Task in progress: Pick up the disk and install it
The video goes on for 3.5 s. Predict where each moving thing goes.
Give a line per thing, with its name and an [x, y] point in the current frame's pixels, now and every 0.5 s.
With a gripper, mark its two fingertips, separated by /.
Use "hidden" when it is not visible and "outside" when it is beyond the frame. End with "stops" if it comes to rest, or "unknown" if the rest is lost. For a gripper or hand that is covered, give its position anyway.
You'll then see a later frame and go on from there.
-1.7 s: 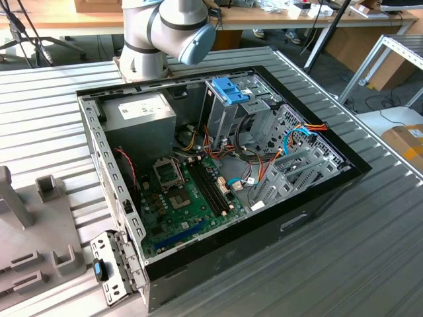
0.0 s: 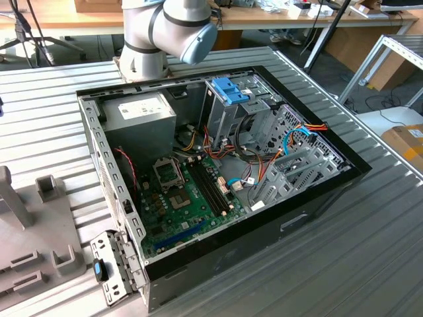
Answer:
hard disk in blue caddy: [1, 106] [4, 93] [7, 83] [9, 74] [15, 62] [22, 55] [32, 52] [42, 49]
gripper: outside outside outside outside outside outside outside [3, 10]/[6, 22]

